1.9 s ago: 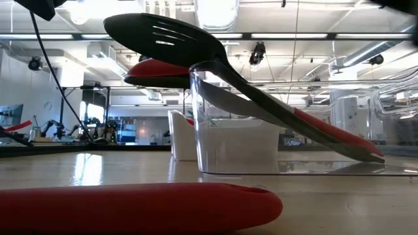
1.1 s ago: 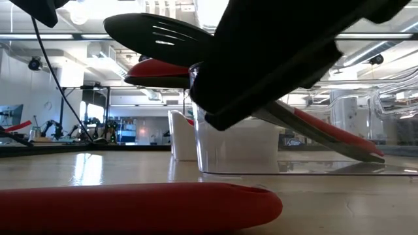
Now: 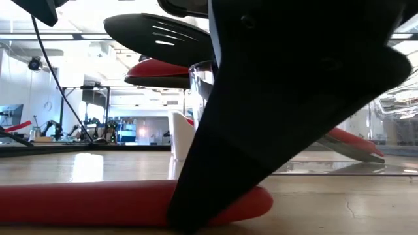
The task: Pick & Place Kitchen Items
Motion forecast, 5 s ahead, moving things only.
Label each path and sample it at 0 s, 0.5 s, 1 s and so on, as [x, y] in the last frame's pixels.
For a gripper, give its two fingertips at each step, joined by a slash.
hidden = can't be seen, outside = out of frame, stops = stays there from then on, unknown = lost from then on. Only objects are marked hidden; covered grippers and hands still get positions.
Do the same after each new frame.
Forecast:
red serving spoon: [129, 204] [148, 143] [176, 52] hidden [330, 10] [297, 28] [270, 52] [263, 72] [256, 93] [255, 97] [233, 97]
clear plastic bin: [308, 124] [309, 124] [310, 124] [310, 124] [310, 124] [310, 124] [309, 124] [308, 124] [307, 124] [307, 124] [285, 124]
black slotted spoon: [229, 77] [229, 77] [231, 77] [231, 77] [231, 77] [231, 77] [230, 77] [228, 77] [226, 77] [226, 77] [199, 75]
knife with red handle: [287, 116] [288, 116] [289, 116] [289, 116] [289, 116] [289, 116] [288, 116] [288, 116] [287, 116] [287, 116] [265, 116]
robot's left gripper: [53, 21]/outside [51, 26]/outside [48, 27]/outside [51, 25]/outside [77, 14]/outside outside [132, 2]/outside outside outside [130, 3]/outside outside
robot's right gripper: outside/[211, 232] [235, 188]/[232, 186] outside outside outside/[359, 3] [368, 61]/[360, 65] [350, 92]/[343, 96] [349, 126]/[343, 129] [339, 77]/[324, 92] [390, 76]/[389, 77] [357, 105]/[357, 105]

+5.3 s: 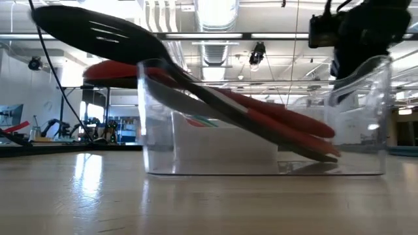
red serving spoon: [210, 97] [195, 95] [189, 94] stops
clear plastic bin: [264, 124] [248, 124] [242, 124] stops
black slotted spoon: [172, 74] [155, 70] [148, 69] stops
knife with red handle: [242, 116] [228, 115] [222, 115] stops
robot's left gripper: outside [121, 2]/outside outside outside outside [96, 39]/[83, 31] [94, 69]/[78, 58] [94, 71]/[80, 60] stops
robot's right gripper: [334, 106]/[334, 106] [312, 84]/[312, 84] [288, 3]/[288, 3] outside [322, 10]/[322, 10] [339, 24]/[339, 24] [355, 48]/[355, 48] [353, 51]/[353, 51] [353, 56]/[353, 56] stops

